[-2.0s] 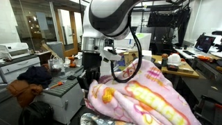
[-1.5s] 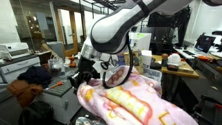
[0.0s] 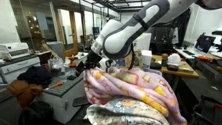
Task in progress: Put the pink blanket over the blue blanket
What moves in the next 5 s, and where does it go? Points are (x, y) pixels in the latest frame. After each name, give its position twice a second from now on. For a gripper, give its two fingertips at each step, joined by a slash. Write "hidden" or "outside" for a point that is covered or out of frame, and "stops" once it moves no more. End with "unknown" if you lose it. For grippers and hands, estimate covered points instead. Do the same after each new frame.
pink patterned blanket: (134, 90) (130, 88) stops
blue floral blanket: (127, 114) (129, 111) (130, 111) stops
gripper: (87, 72)/(78, 76) (96, 71)/(88, 76) (102, 62)/(96, 68) (101, 53)/(93, 58) (103, 50)/(91, 54) (116, 43)/(105, 44) (133, 42)/(124, 44) (145, 48)/(136, 49) (152, 53)/(143, 54) (155, 61)/(146, 62) (155, 64)/(146, 65)

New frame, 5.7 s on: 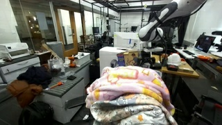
gripper: (152, 70)/(142, 71) (147, 73)/(137, 74) (144, 78)/(134, 78) (140, 79)/(133, 79) (136, 78)/(136, 78) (140, 76)/(139, 76) (145, 67)/(144, 67) (145, 62)/(145, 62) (144, 58)/(144, 58) (140, 52)/(140, 52) (144, 52)/(143, 52)

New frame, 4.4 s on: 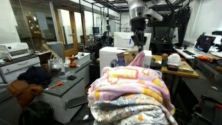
pink patterned blanket: (130, 85) (132, 86) (136, 90) (140, 96) (139, 100) (134, 103) (131, 107) (130, 111) (131, 113) stops
blue floral blanket: (131, 111) (130, 112) (127, 117) (116, 122) (100, 124) (82, 124) (79, 124) (78, 124) hidden hidden hidden
gripper: (141, 53)/(141, 53) (142, 51)/(142, 51) (144, 57)/(144, 57) (122, 56)/(122, 56) (110, 57)/(110, 57) (107, 62)/(106, 62) (108, 72)/(108, 72) (118, 88)/(119, 86) (119, 78)/(119, 72) (122, 58)/(119, 54) (132, 51)/(126, 50)

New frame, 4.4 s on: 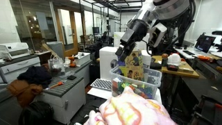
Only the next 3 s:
gripper: (121, 62)/(118, 56) (130, 51)/(125, 50) (141, 47)/(135, 48) (153, 44)/(147, 47) (157, 42)/(151, 45) stops

